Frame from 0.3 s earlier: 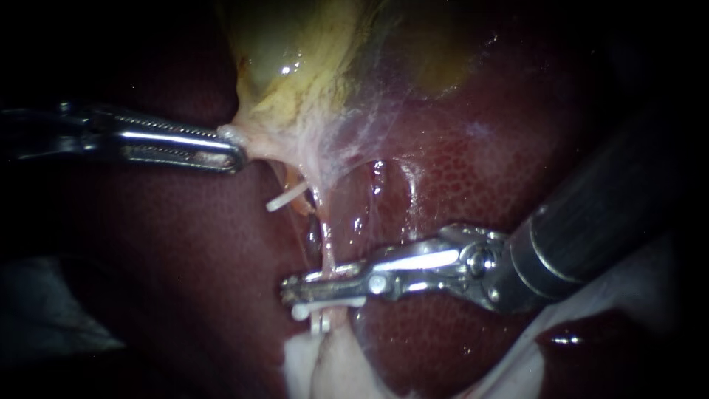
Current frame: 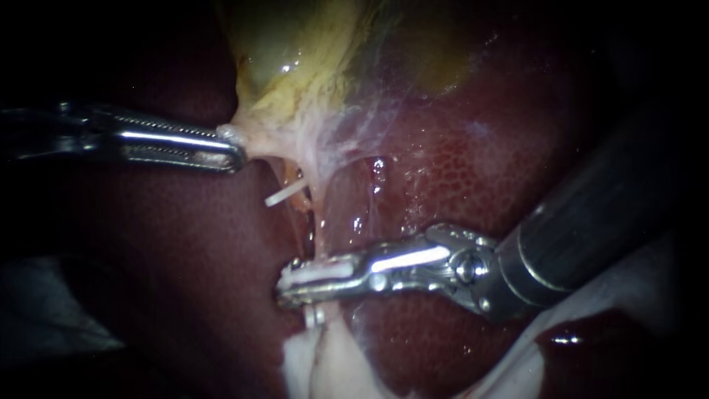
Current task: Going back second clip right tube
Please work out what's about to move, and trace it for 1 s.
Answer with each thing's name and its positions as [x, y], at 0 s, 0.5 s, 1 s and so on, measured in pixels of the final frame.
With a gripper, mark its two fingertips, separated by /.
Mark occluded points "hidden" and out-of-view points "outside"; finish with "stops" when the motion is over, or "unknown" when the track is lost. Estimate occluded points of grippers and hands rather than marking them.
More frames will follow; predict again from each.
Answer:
right gripper: [285, 272]/[279, 298] [336, 228]/[316, 280] [408, 199]/[405, 267]

